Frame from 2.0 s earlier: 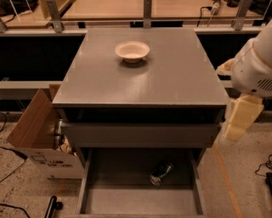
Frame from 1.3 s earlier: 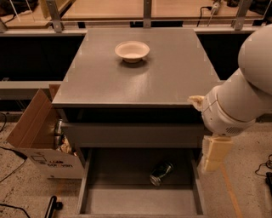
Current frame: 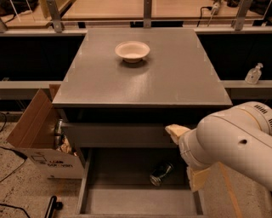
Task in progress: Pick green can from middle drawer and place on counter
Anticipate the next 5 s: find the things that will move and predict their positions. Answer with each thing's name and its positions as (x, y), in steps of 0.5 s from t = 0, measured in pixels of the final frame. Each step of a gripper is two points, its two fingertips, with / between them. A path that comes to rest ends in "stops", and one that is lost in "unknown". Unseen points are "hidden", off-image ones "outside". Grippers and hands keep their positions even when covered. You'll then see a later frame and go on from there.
robot gripper with yellow fingers: (166, 128)/(193, 191) (165, 135)/(196, 191) (164, 143)/(200, 191) (161, 145)/(197, 190) (152, 151)/(188, 189) (149, 158)/(183, 190) (148, 160)/(179, 191) (147, 162)/(176, 193) (149, 168)/(171, 193) (152, 171)/(167, 188) (154, 171)/(166, 187)

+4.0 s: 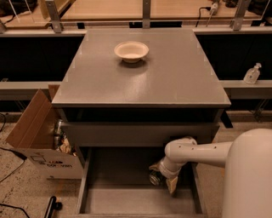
green can: (162, 173) (163, 175) (164, 175) (166, 175) (171, 173) (178, 165) (189, 148) (196, 124) (196, 98) (187, 77) (176, 71)
robot gripper with yellow fingers: (149, 168)/(171, 193) (152, 171)/(167, 188) (154, 171)/(166, 187) (155, 171)/(168, 187) (158, 167)/(172, 185) (164, 158)/(179, 177) (173, 140)/(191, 160) (179, 117)/(200, 136) (179, 91)/(201, 110) (170, 72)/(193, 90) (160, 64)/(185, 82)

